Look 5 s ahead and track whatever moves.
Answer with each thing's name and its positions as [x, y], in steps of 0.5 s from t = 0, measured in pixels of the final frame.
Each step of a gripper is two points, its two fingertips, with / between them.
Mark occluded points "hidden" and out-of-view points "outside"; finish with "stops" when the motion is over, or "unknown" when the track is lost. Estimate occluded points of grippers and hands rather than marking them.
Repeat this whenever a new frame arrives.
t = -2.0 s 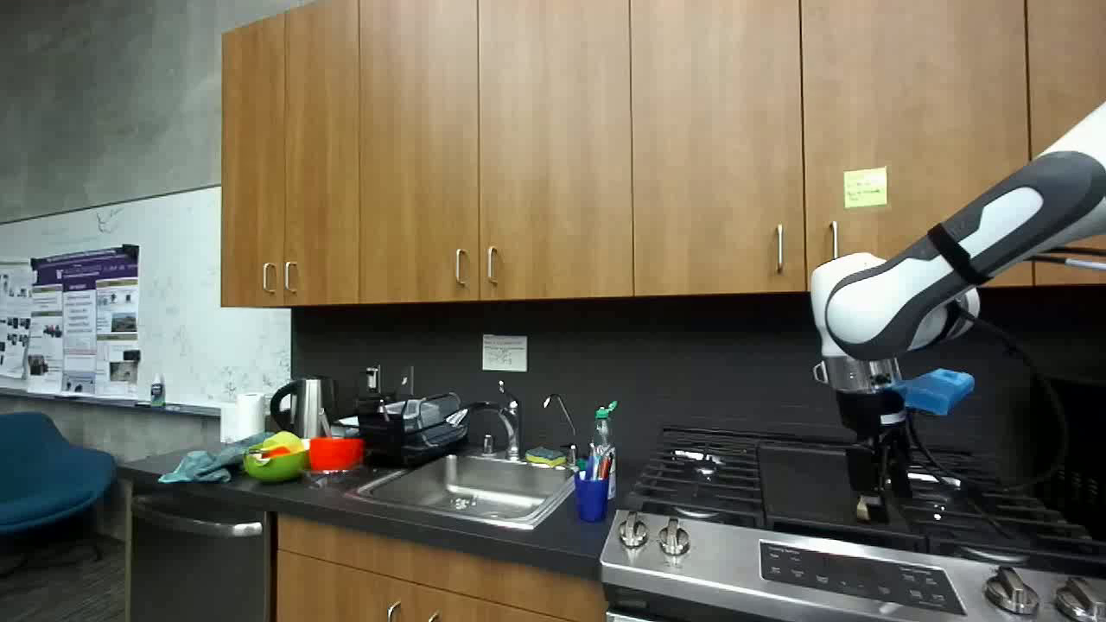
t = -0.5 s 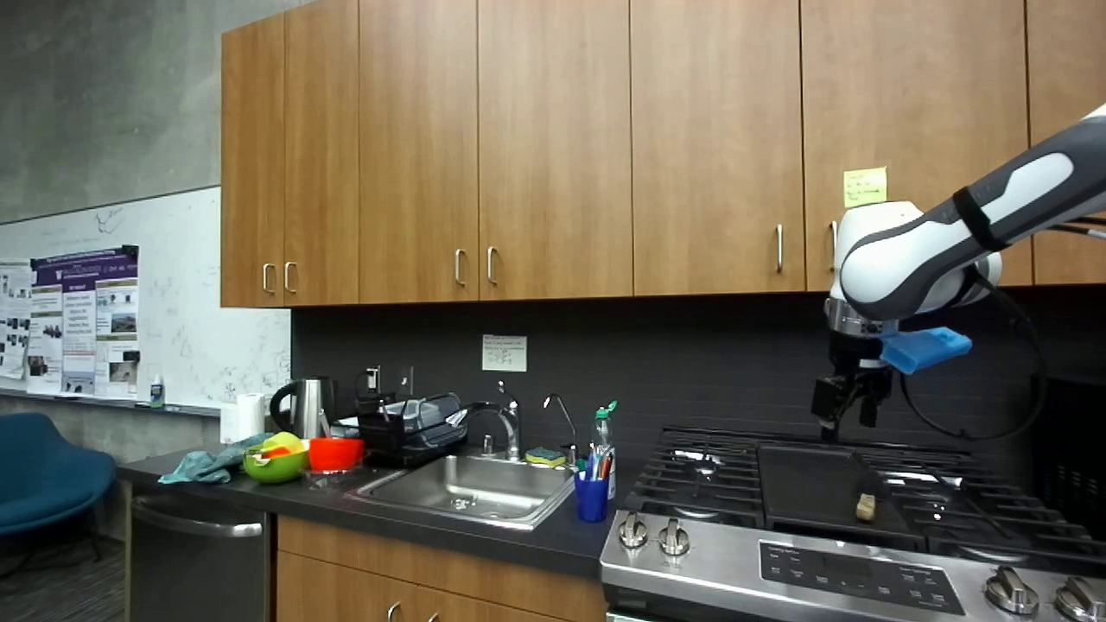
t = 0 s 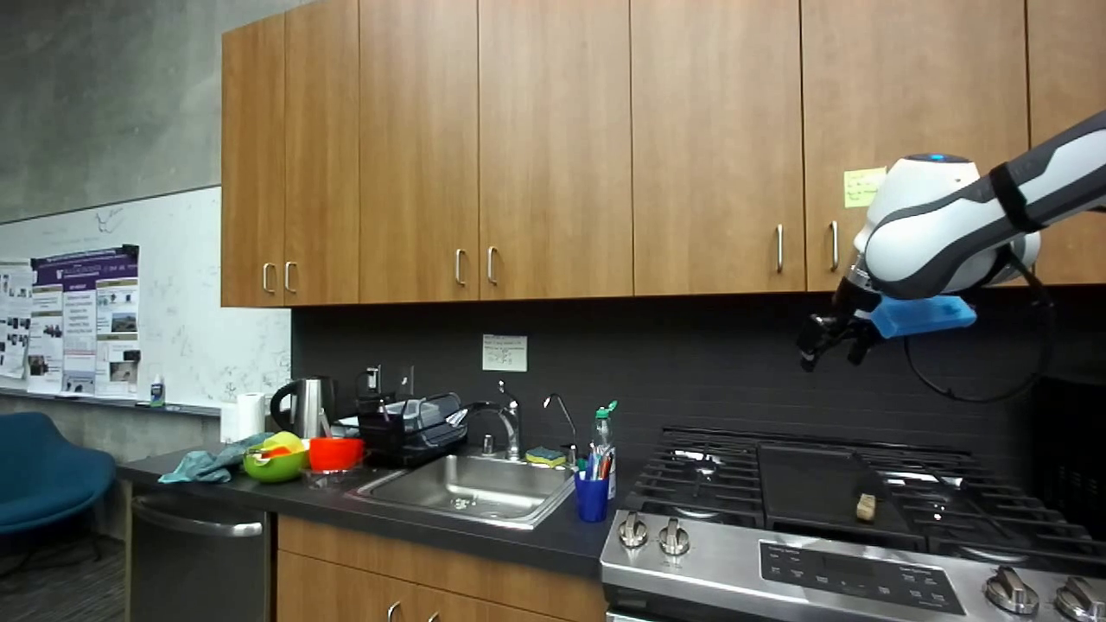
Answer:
gripper: [849, 364]/[806, 371] [837, 314]/[790, 317] [872, 286]/[820, 290] [858, 285]/[805, 290] [857, 286]/[804, 291] [852, 284]/[799, 288] [845, 262]/[793, 258] [852, 252]/[804, 245] stops

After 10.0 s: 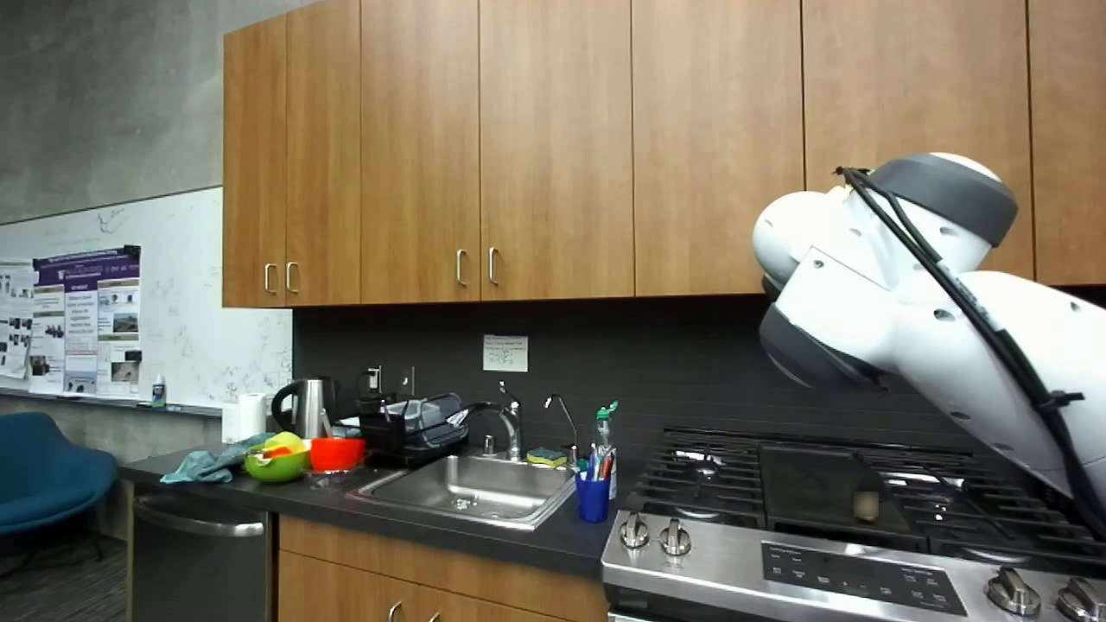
wooden cabinet door with yellow sticky note: [916, 138] [916, 138] [916, 138] [918, 138] [920, 138] [923, 136] [930, 136] [936, 135] [942, 135] [953, 135] [955, 135]
gripper: [842, 243]/[813, 245] [840, 245]/[834, 245] [840, 243]/[833, 244] [845, 242]/[838, 242] [849, 241]/[843, 241] [857, 240]/[850, 240] [866, 240]/[859, 240] [873, 241]/[866, 240] [876, 242]/[869, 241] [883, 242]/[876, 241] [887, 242]/[880, 242]

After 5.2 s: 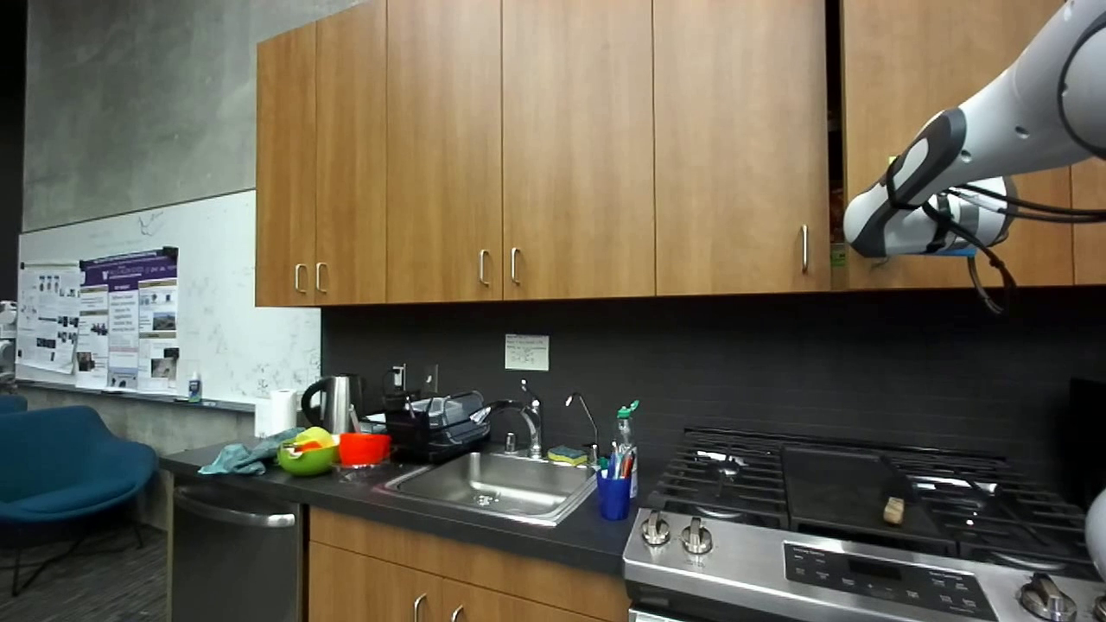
wooden cabinet door with yellow sticky note: [956, 135] [957, 135] [959, 135] [980, 134] [1016, 132] [1036, 131] [1034, 131] [1038, 131] [1045, 131] [1054, 131] [1058, 131]
gripper: [887, 242]/[880, 242] [888, 242]/[880, 241] [894, 240]/[886, 240] [935, 230]/[926, 230] [1049, 214]/[1038, 215] [1062, 213]/[1050, 214] [1055, 213]/[1043, 214] [1064, 213]/[1052, 213] [1075, 212]/[1064, 213] [1090, 210]/[1078, 211] [1101, 209]/[1089, 210]

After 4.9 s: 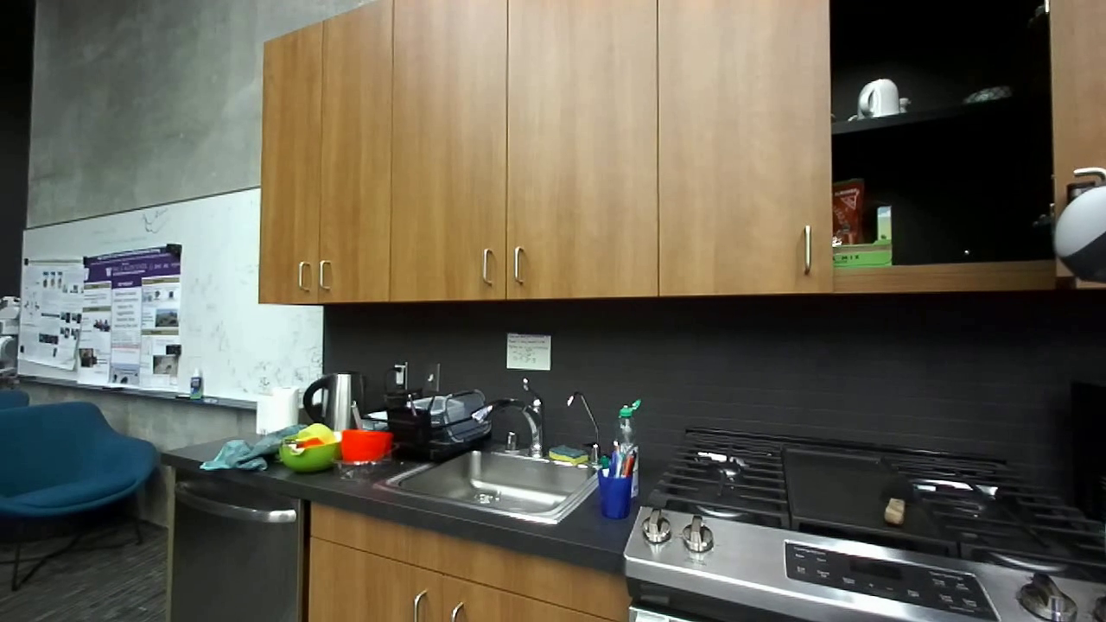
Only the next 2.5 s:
wooden cabinet door with yellow sticky note: [1063, 131] [1026, 132] [1001, 133] stops
gripper: [1102, 209]/[1090, 210] [1043, 214]/[1032, 215] [993, 222]/[983, 223] stops

